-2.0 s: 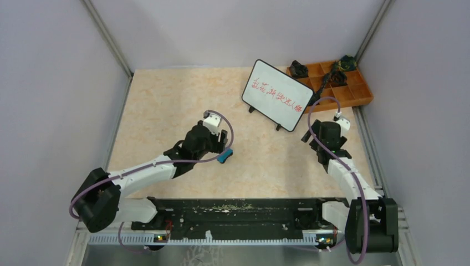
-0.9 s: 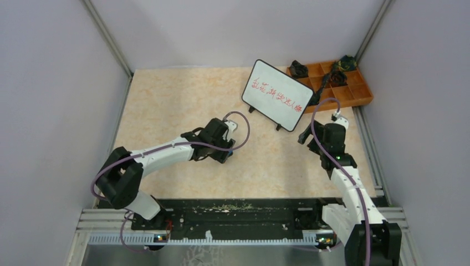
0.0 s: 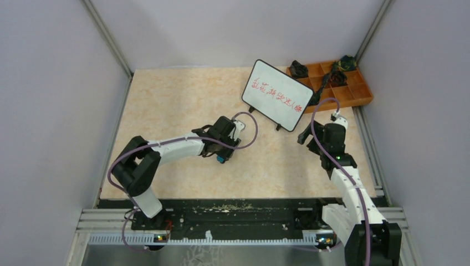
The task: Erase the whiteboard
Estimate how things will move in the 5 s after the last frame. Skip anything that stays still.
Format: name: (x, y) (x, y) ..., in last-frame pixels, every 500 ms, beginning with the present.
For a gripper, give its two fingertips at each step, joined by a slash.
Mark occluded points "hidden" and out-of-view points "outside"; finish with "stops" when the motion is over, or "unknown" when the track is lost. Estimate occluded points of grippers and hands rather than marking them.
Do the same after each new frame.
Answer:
blue eraser: (225, 155) (225, 155) (224, 153) hidden (230, 114) (228, 109) (232, 99) (235, 90) (238, 87) (242, 84) (248, 81)
robot's left gripper: (224, 150)/(231, 156) (225, 152)/(229, 155) (227, 150)/(228, 151) (230, 128)/(232, 129) (228, 113)/(229, 113) (227, 104)/(228, 104) (233, 93)/(234, 94) (236, 84)/(238, 85) (239, 85)/(240, 86) (243, 82)/(244, 82) (248, 81)/(249, 82)
robot's right gripper: (301, 135)/(318, 144) (301, 135)/(317, 144) (313, 137)/(322, 143) (320, 135)/(327, 140) (314, 102)/(324, 106) (316, 92)/(325, 95) (314, 89)/(322, 91) (312, 87)/(320, 88) (302, 90)/(308, 90) (303, 91)/(306, 91) (303, 90)/(303, 90)

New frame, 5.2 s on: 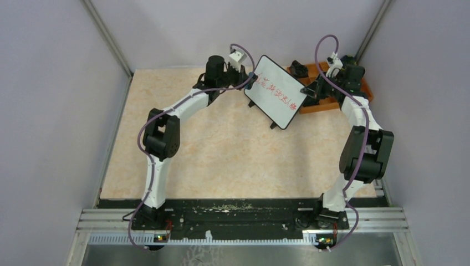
blue eraser: (250, 80) (253, 79) (255, 77) (258, 77) (260, 78) (264, 81) (269, 85) (272, 87) (264, 82) (259, 79) (259, 78)
robot's left gripper: (251, 79)/(252, 80) (254, 76)/(255, 77) (256, 74)/(257, 75) (258, 76)/(259, 77) (261, 76)/(262, 77) (265, 80)/(266, 81) (272, 85)/(273, 86) (272, 85)/(272, 86) (261, 80)/(262, 81) stops

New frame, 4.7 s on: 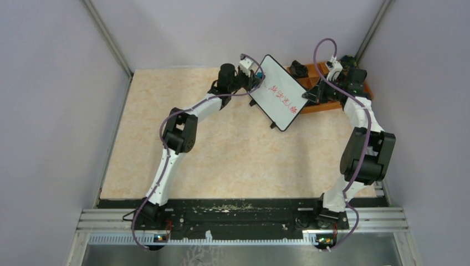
blue eraser: (259, 79) (259, 76) (259, 74) (256, 79) (256, 79) (259, 78) (263, 73) (264, 75) (262, 78) (256, 81) (264, 88)
robot's left gripper: (260, 78)/(261, 79) (260, 76)/(261, 77) (258, 72)/(259, 73) (256, 77)/(257, 78) (255, 78)/(256, 79) (260, 76)/(261, 77) (265, 71)/(266, 72) (265, 75)/(266, 76) (261, 79)/(262, 80) (257, 81)/(258, 82) (266, 89)/(267, 90)

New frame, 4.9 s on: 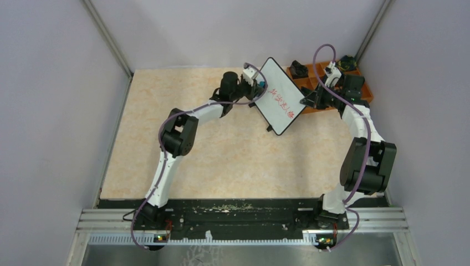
blue eraser: (261, 87) (277, 92) (294, 109) (292, 111) (282, 100) (269, 89) (262, 91) (268, 100) (281, 107) (287, 109) (289, 114)
robot's left gripper: (263, 88)/(264, 89) (279, 93)/(280, 94) (295, 108)/(296, 109) (292, 110)/(293, 111) (282, 97)/(283, 98) (265, 84)/(266, 85) (264, 91)/(265, 91) (271, 101)/(272, 101) (288, 108)/(288, 110) (290, 110)/(291, 112) (293, 115)/(294, 116)

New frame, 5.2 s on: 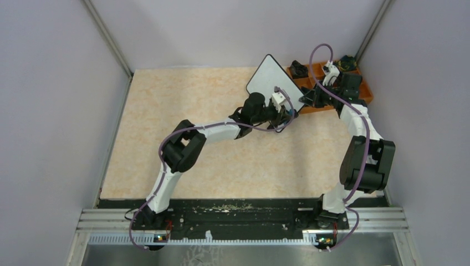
blue eraser: (290, 117) (288, 118) (279, 113) (270, 101) (267, 92) (268, 94) (265, 90) (257, 78) (252, 76) (248, 76) (248, 84)
robot's left gripper: (292, 117)/(293, 118) (288, 116)/(288, 117) (274, 110)/(275, 111) (266, 104)/(267, 105) (267, 90)/(268, 91) (269, 96)/(270, 97) (267, 86)/(268, 87) (257, 78)/(258, 79) (252, 76)/(254, 76) (247, 75)/(248, 75) (248, 85)/(249, 86)

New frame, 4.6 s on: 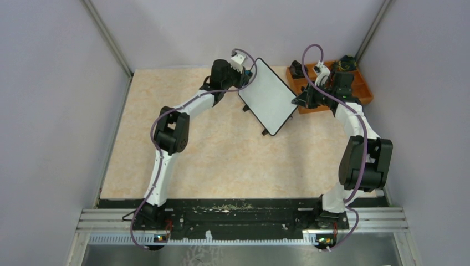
blue eraser: (247, 76) (248, 87) (250, 80) (249, 86) (244, 93) (235, 89) (220, 96) (218, 101) (211, 109) (203, 120) (202, 133)
robot's left gripper: (248, 77)/(249, 77) (249, 86)/(250, 87) (253, 72)/(255, 73) (250, 85)/(251, 86) (244, 94)/(245, 95) (235, 86)/(237, 86) (222, 93)/(224, 94) (219, 97)/(221, 97) (211, 101)/(213, 101) (203, 115)/(206, 116) (200, 132)/(204, 132)
robot's right gripper: (292, 102)/(293, 102) (292, 102)/(293, 102) (292, 102)/(293, 102) (293, 102)/(293, 102) (293, 102)/(293, 102) (292, 102)/(293, 102) (292, 101)/(292, 101) (287, 107)/(296, 108) (303, 99)/(316, 99) (313, 139)/(326, 145) (315, 139)/(327, 146)

